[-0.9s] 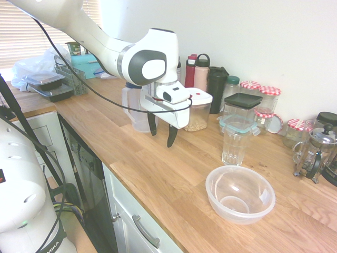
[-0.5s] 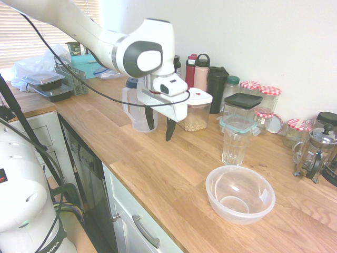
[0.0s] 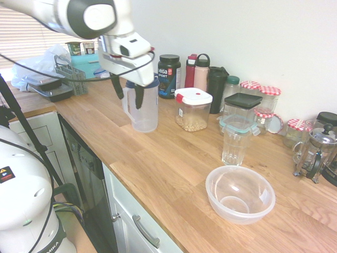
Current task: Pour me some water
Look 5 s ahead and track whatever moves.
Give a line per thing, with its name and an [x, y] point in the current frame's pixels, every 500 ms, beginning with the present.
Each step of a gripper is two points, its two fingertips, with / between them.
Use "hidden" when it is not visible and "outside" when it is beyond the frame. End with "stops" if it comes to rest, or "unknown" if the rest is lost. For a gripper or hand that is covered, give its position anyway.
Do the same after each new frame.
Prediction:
clear pitcher with blue lid: [142, 103] [142, 103] [142, 103] [142, 103] [141, 102] [139, 99] [147, 98] [170, 103] [224, 117] [274, 122] [276, 131]
gripper: [138, 105]/[122, 96] [122, 98]/[108, 92] [134, 100]/[121, 95] [135, 101]/[125, 97] [131, 101]/[127, 99] [129, 98]/[127, 97] [121, 87]/[120, 86] [150, 95]/[148, 95] [218, 113]/[215, 112] [289, 117]/[285, 117] [290, 114]/[287, 115]

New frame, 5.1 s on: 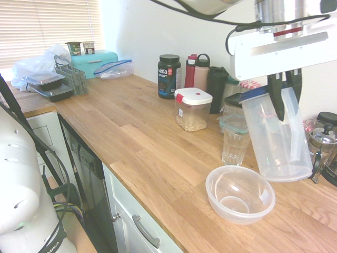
clear pitcher with blue lid: [276, 133] [274, 141] [273, 145] [268, 148] [275, 150] [270, 149] [267, 114] [233, 101] [187, 99] [141, 98] [135, 100]
clear plastic bowl: [240, 195] [235, 192] [234, 192] [229, 191] stops
clear drinking glass: [235, 144] [235, 144] [235, 144] [235, 144] [234, 142] [231, 138] stops
gripper: [288, 114]/[284, 115] [278, 118]/[275, 119] [272, 122]/[269, 123] [266, 125]/[263, 126] [273, 127]/[270, 128] [270, 128]/[267, 129] [279, 106]/[276, 107] [209, 77]/[206, 77] [126, 75]/[123, 74] [116, 90]/[114, 89] [127, 102]/[125, 101]

